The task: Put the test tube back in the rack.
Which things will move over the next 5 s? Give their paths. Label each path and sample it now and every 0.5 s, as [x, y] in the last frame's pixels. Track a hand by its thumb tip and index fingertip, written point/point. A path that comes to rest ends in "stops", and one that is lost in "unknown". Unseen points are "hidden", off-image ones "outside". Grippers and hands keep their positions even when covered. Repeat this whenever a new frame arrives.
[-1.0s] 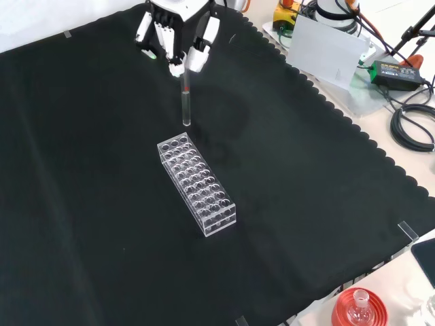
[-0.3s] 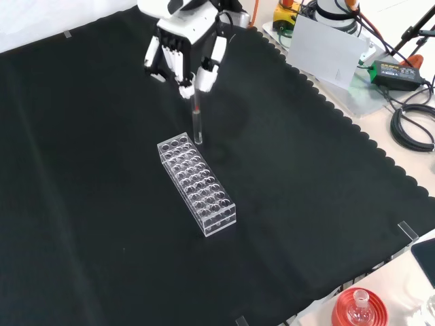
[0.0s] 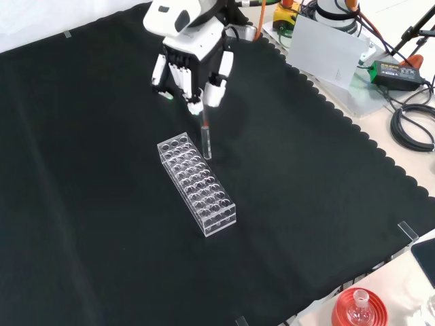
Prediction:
clear glass test tube: [205, 126] [217, 147] [218, 169] [213, 179] [215, 178] [215, 179] [212, 181] [211, 182] [212, 182] stops
white and black robot hand: [210, 103]/[197, 110] [221, 126]/[209, 134] [221, 150]/[210, 160] [215, 161]/[205, 171] [218, 161]/[207, 171] [218, 162]/[207, 172] [215, 164]/[205, 174] [214, 164]/[203, 175] [216, 165]/[205, 175] [217, 167]/[207, 177] [217, 168]/[207, 179]

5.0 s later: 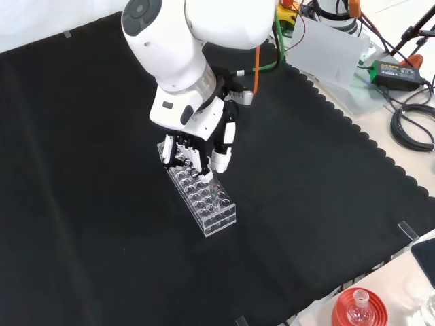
clear glass test tube: [213, 185] [215, 187] [215, 190] [215, 195] [214, 199] [215, 200] [217, 202] [217, 204] [216, 209] stops
white and black robot hand: [217, 168]/[207, 179] [221, 170]/[211, 180] [222, 173]/[211, 183] [221, 177]/[211, 187] [219, 182]/[209, 193] [221, 184]/[211, 195] [223, 186]/[213, 197] [225, 187]/[214, 199] [226, 186]/[211, 202] [226, 181]/[209, 196] [215, 166]/[196, 180]

